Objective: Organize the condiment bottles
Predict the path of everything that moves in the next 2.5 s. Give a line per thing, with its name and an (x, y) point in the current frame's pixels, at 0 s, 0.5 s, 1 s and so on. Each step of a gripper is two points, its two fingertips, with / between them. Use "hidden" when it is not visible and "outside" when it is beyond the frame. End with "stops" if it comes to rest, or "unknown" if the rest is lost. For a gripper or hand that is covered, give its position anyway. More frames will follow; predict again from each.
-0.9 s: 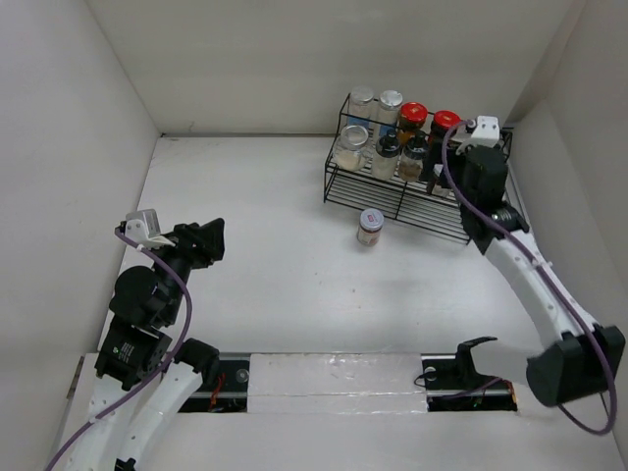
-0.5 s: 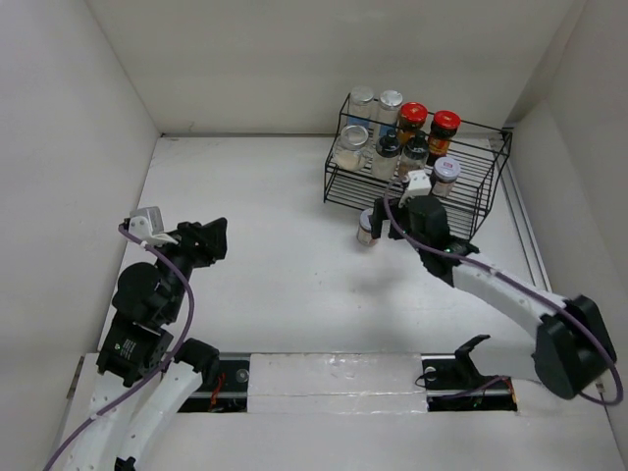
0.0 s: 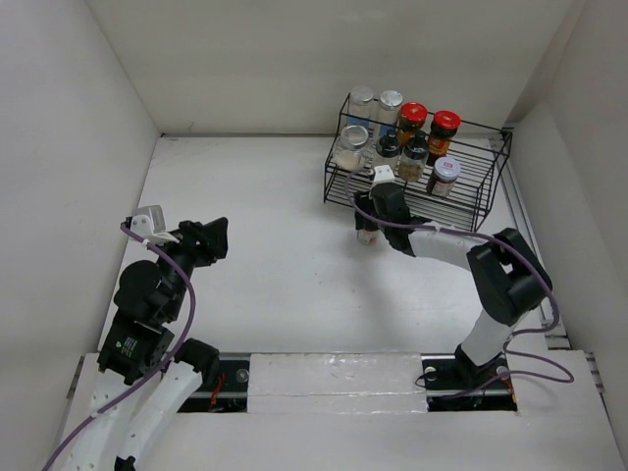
white-lidded spice jar: (368, 227) (392, 212) (447, 194) (473, 185) stops
robot's right gripper: (356, 216)/(376, 212) (391, 178)/(416, 175) (481, 152)/(508, 160) (465, 168)/(489, 175) (474, 141)/(510, 154) (492, 177)/(535, 172)

